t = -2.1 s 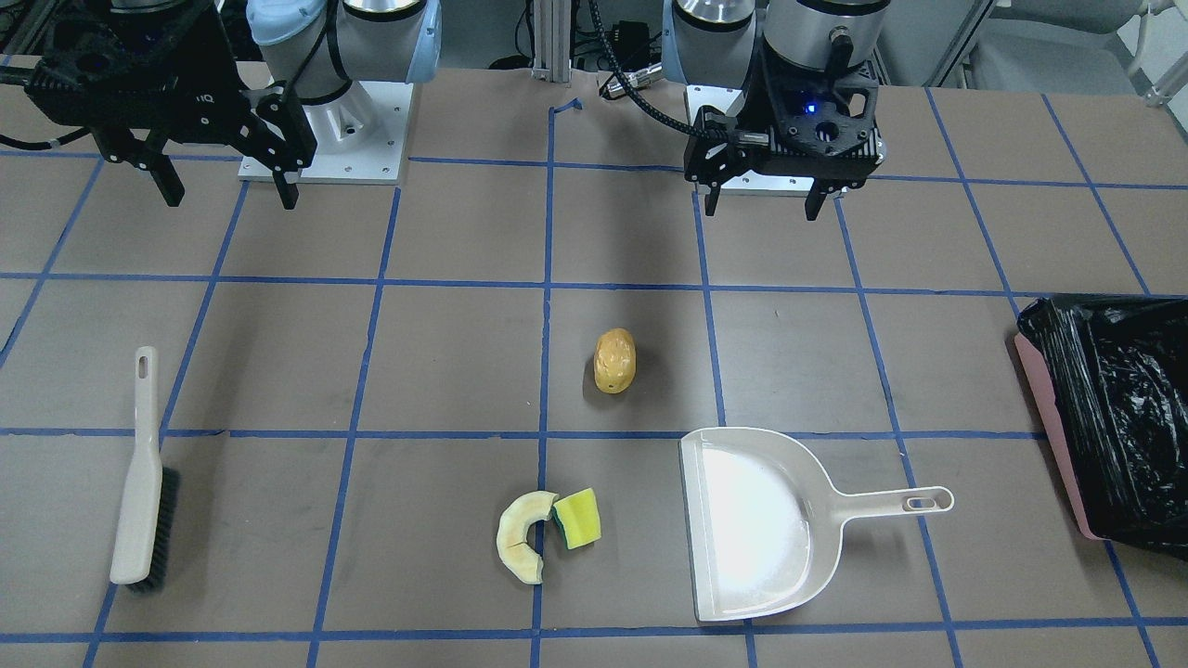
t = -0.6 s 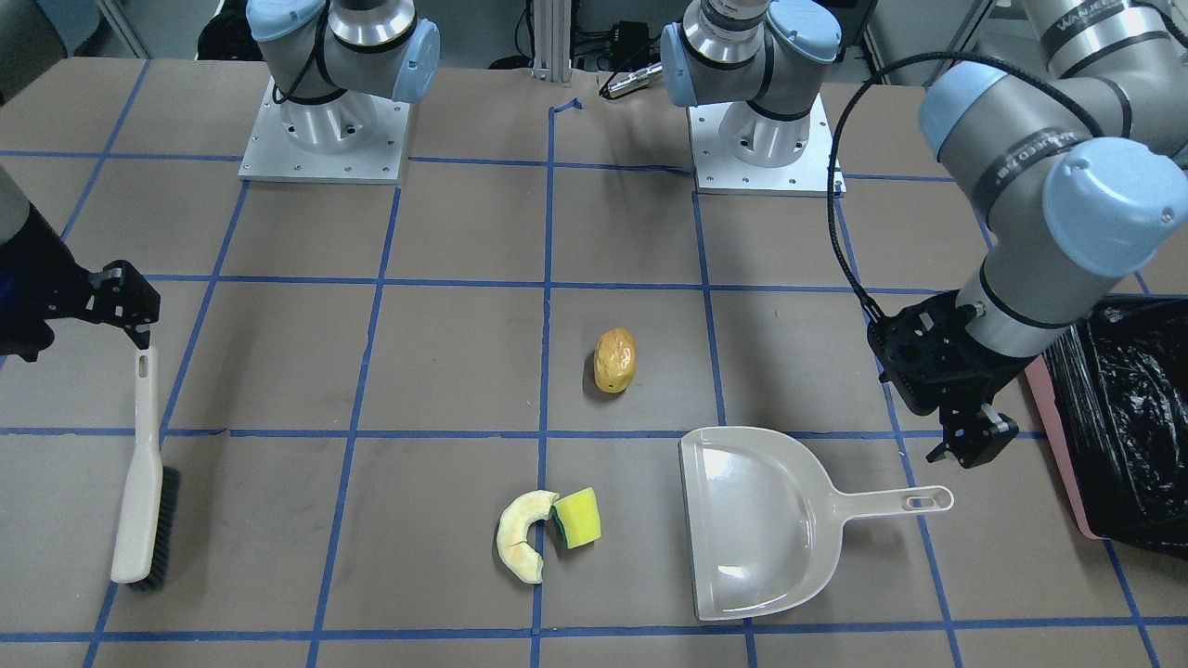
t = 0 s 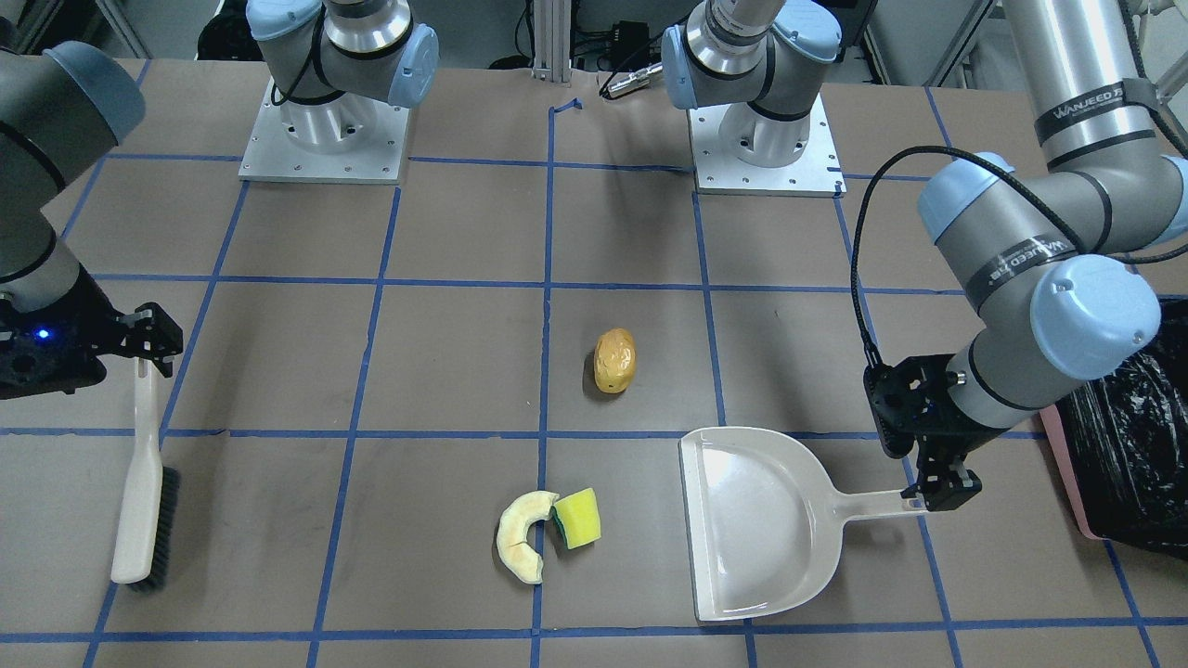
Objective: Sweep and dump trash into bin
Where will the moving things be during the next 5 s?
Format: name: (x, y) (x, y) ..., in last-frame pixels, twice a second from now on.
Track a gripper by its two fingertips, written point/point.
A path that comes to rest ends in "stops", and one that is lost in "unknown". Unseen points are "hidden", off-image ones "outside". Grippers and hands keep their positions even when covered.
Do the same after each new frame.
white hand brush: (143, 486) (143, 486) (143, 486) (145, 485) (150, 483) (145, 482) (207, 482) (300, 480) (394, 479) (435, 492) (471, 507)
robot's left gripper: (900, 500)/(879, 427) (905, 529)/(883, 456) (908, 540)/(886, 467) (907, 536)/(887, 470) (906, 528)/(897, 497) (911, 526)/(903, 500) (901, 526)/(894, 501) (901, 524)/(893, 499) (897, 523)/(890, 498) (898, 523)/(891, 499) (912, 519)/(903, 494)
robot's right gripper: (173, 375)/(84, 389) (172, 385)/(91, 399) (178, 386)/(103, 400) (183, 389)/(113, 402) (171, 394)/(132, 401) (164, 392)/(142, 396) (191, 389)/(169, 391) (324, 391)/(303, 391) (413, 380)/(393, 381) (461, 402)/(441, 403) (491, 417)/(471, 418)

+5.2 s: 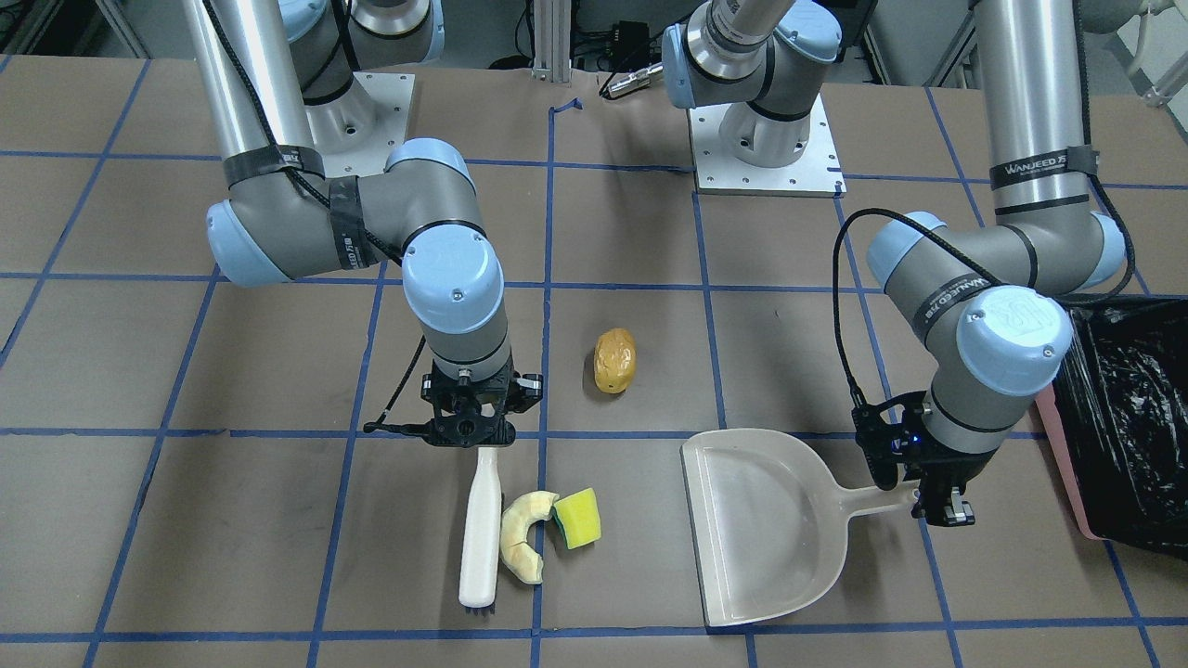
white hand brush: (483, 512) (548, 509) (614, 507) (664, 503) (650, 494) (637, 484) (619, 460) (593, 413) (567, 366) (564, 345) (577, 340)
white dustpan: (780, 523) (776, 523) (772, 523) (769, 519) (773, 499) (777, 479) (775, 453) (763, 417) (751, 381) (744, 367) (741, 366)
curved pale peel: (523, 534) (590, 541) (656, 548) (711, 549) (720, 530) (728, 512) (730, 486) (722, 448) (714, 411) (709, 396) (706, 395)
yellow sponge: (577, 518) (641, 541) (705, 564) (757, 578) (764, 554) (770, 530) (770, 500) (760, 461) (750, 423) (745, 407) (743, 405)
robot's left gripper: (914, 516)/(905, 491) (907, 514)/(897, 489) (898, 510)/(888, 485) (898, 509)/(889, 485) (900, 509)/(891, 485) (912, 500)/(904, 476) (900, 437)/(894, 415) (874, 373)/(868, 352) (873, 356)/(866, 335) stops
robot's right gripper: (502, 417)/(482, 417) (562, 424)/(543, 422) (634, 422)/(615, 419) (694, 414)/(675, 411) (718, 401)/(699, 398) (699, 382)/(679, 379) (620, 361)/(599, 357) (567, 319)/(547, 314) (576, 285)/(558, 282) (598, 268)/(581, 264) (604, 272)/(588, 269)

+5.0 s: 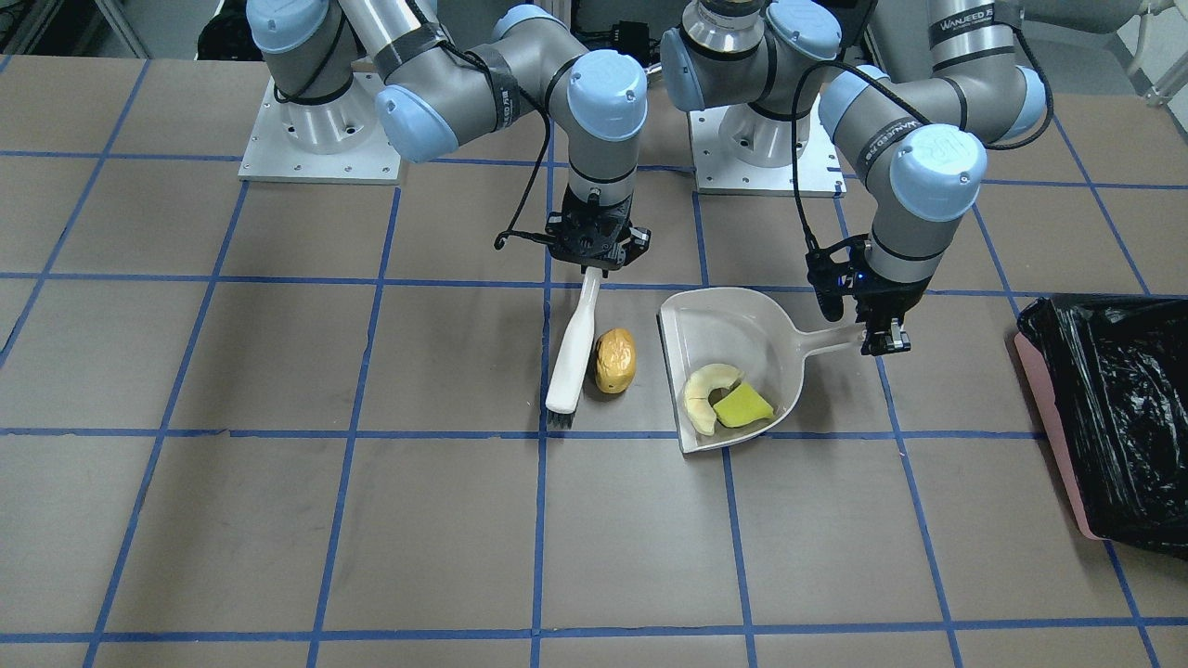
white hand brush: (577, 340) (633, 350) (687, 360) (690, 356) (614, 380) (495, 419) (377, 458) (293, 478) (215, 495) (138, 512) (126, 514)
white dustpan: (741, 366) (742, 366) (743, 366) (747, 366) (802, 358) (884, 346) (966, 334) (1035, 321) (1101, 309) (1166, 296) hidden
yellow-brown potato: (614, 360) (680, 373) (743, 386) (748, 397) (812, 395) (907, 385) (1002, 376) hidden hidden hidden hidden
curved pale peel: (705, 395) (710, 400) (715, 405) (722, 406) (777, 399) (859, 388) (941, 376) hidden hidden hidden hidden
yellow sponge: (742, 405) (751, 404) (759, 403) (762, 400) (816, 392) (897, 380) (978, 369) hidden hidden hidden hidden
robot's left gripper: (864, 353)/(857, 333) (864, 353)/(857, 333) (866, 353)/(859, 333) (872, 354)/(865, 334) (888, 355)/(881, 334) (944, 361)/(935, 340) (1111, 330)/(1097, 307) outside outside outside outside
robot's right gripper: (606, 273)/(589, 270) (659, 287)/(642, 283) (715, 293)/(698, 289) (724, 287)/(707, 283) (699, 291)/(682, 287) (600, 305)/(580, 301) (427, 345)/(404, 341) (265, 380)/(240, 378) (175, 403)/(151, 402) (162, 414)/(139, 415) (164, 424)/(141, 423)

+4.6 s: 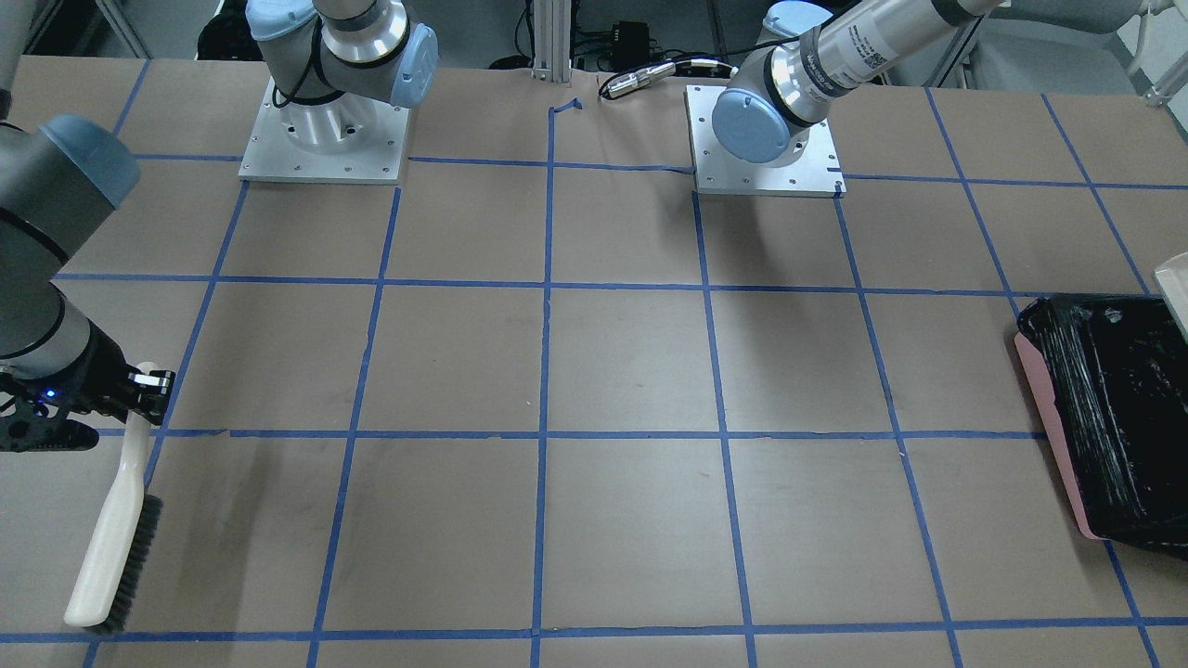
white hand brush: (121, 516) (128, 513) (135, 510) (140, 509) stops
white dustpan: (1181, 293) hidden hidden hidden hidden hidden hidden (1095, 425) (971, 453) (812, 489) (797, 508)
robot's left gripper: outside outside outside outside outside outside outside outside (1100, 472)/(1087, 443) (965, 503)/(956, 475) (944, 546)/(936, 518)
robot's right gripper: (161, 418)/(138, 418) (164, 424)/(142, 423) (172, 420)/(150, 420) (176, 419)/(154, 419) (179, 421)/(158, 420) (182, 422)/(154, 421) (185, 420)/(123, 419) (124, 374)/(31, 367) (140, 323)/(34, 317) (225, 306)/(118, 308) (301, 271)/(197, 280)

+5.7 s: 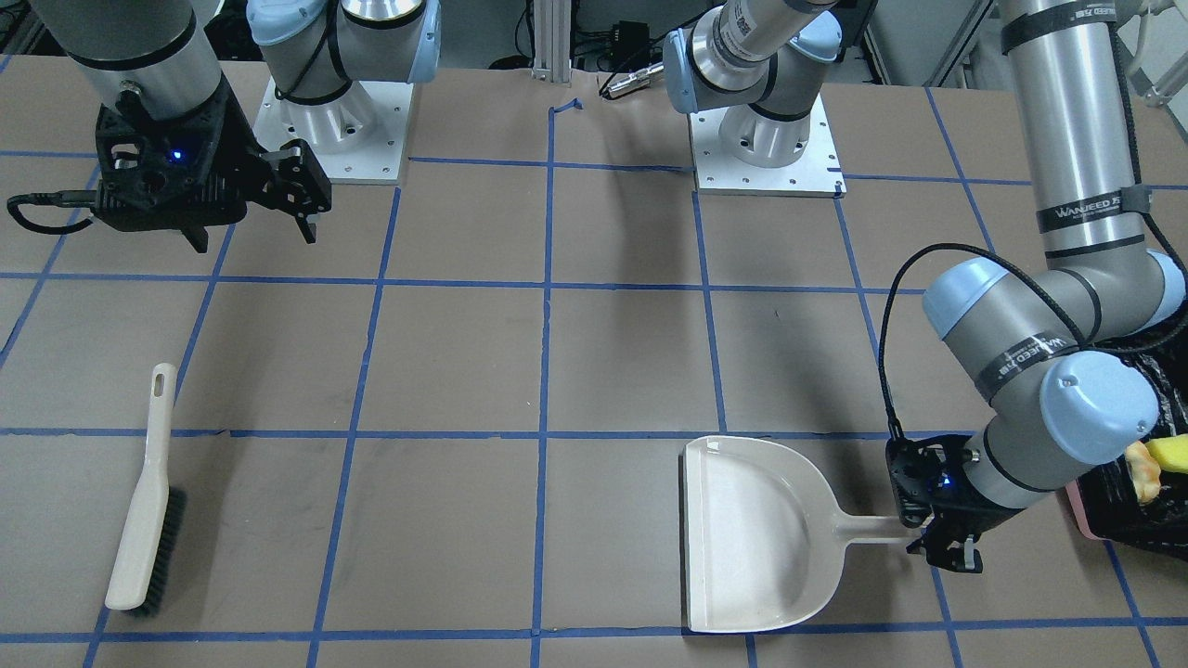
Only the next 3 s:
robot's left gripper: (909, 552)/(903, 526) (905, 545)/(898, 515) (903, 443)/(886, 398) (887, 288)/(835, 232) (892, 206)/(808, 169) (901, 199)/(809, 185) (894, 226)/(802, 223)

